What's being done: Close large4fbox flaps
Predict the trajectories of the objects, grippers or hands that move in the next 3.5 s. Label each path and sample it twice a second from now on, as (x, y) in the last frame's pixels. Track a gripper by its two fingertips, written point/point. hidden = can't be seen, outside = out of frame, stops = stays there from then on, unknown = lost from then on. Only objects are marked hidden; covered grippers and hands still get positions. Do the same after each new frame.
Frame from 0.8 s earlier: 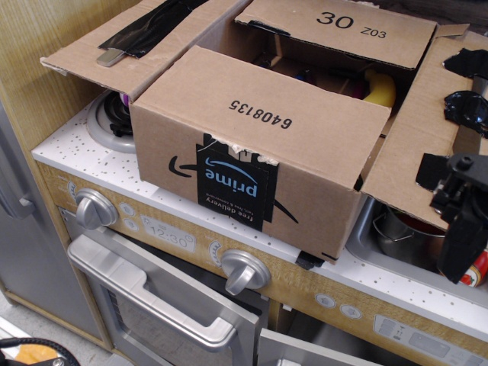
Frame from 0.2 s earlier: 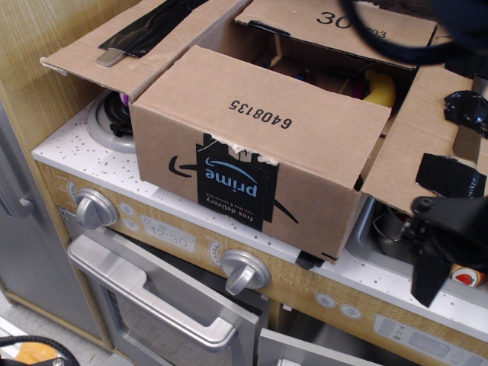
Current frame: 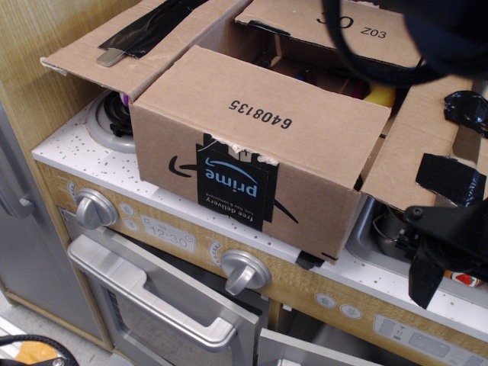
black robot gripper: (423, 309)/(486, 337) (417, 313)/(486, 343) (439, 291)/(486, 321) (468, 258)/(486, 289) (446, 192)/(486, 227) (382, 135)/(448, 175) (300, 111)/(364, 146) (284, 128)/(338, 156)

